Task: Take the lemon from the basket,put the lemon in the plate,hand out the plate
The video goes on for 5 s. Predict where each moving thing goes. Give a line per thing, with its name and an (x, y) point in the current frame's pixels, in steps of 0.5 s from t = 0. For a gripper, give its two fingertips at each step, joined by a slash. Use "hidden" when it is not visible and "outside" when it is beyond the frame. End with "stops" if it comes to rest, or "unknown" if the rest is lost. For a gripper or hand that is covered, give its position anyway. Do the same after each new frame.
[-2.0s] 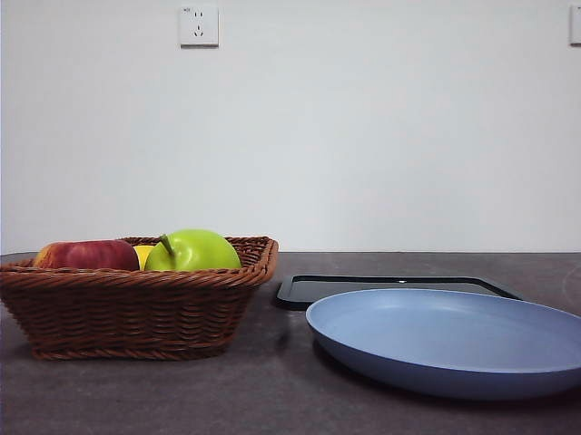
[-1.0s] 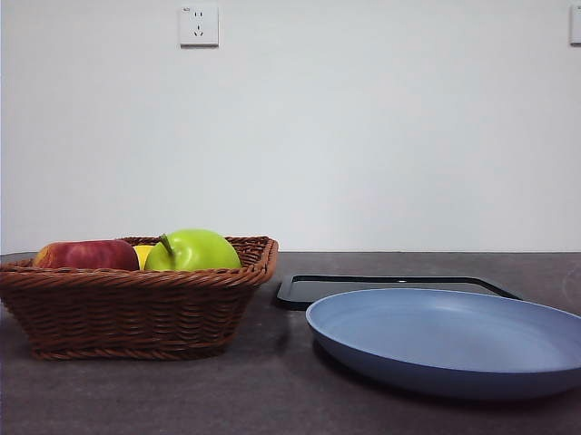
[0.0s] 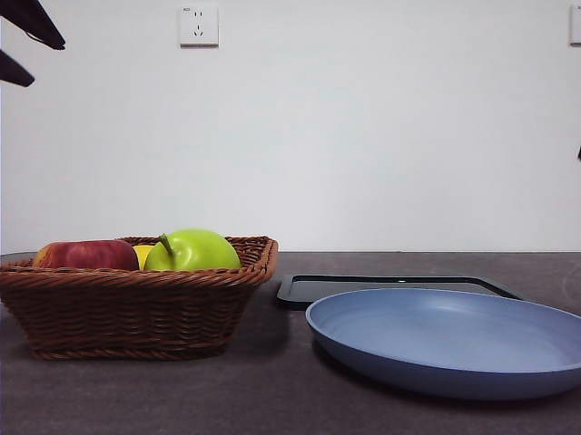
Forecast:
yellow lemon: (143, 266) (143, 266) (143, 266) (143, 266) (143, 266) (143, 266) (182, 137) (335, 47) (429, 149) (435, 162) (519, 176)
blue plate: (459, 343) (459, 343) (461, 343) (463, 205) (471, 136) (472, 139) (465, 174) (444, 190) (441, 184) (440, 199) (446, 206)
left gripper: (64, 46)/(32, 82) (67, 42)/(27, 88) (67, 42)/(26, 89) (109, 84)/(58, 110) (165, 236)/(115, 239) (164, 259)/(118, 261) (204, 132)/(156, 133) (356, 42)/(306, 50) (465, 147)/(396, 143) (477, 142)/(396, 153) outside
right gripper: outside (547, 298)/(579, 308) (562, 334)/(579, 350) (567, 197)/(579, 213) (579, 130)/(579, 147) outside (574, 176)/(579, 192) (550, 192)/(567, 207) (547, 189)/(565, 205) (555, 198)/(572, 213) (558, 200)/(574, 215)

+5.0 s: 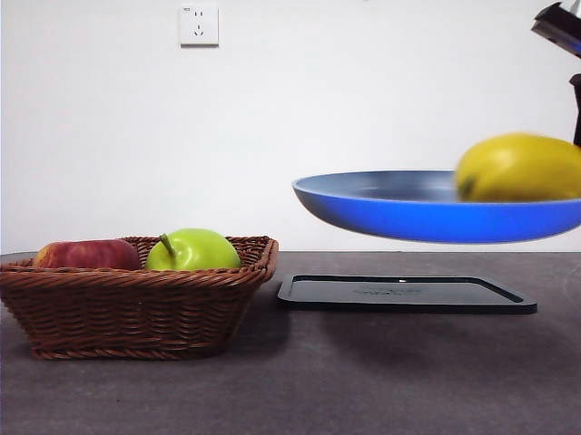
yellow lemon: (523, 175) (429, 203) (429, 250) (435, 267) (433, 269) stops
blue plate: (448, 206) (405, 222) (412, 264) (417, 276) stops
right gripper: (561, 199)/(577, 215) (490, 213)/(500, 219) (489, 256)/(497, 260) (483, 266)/(513, 278) (505, 138)/(521, 141) outside outside outside outside outside outside

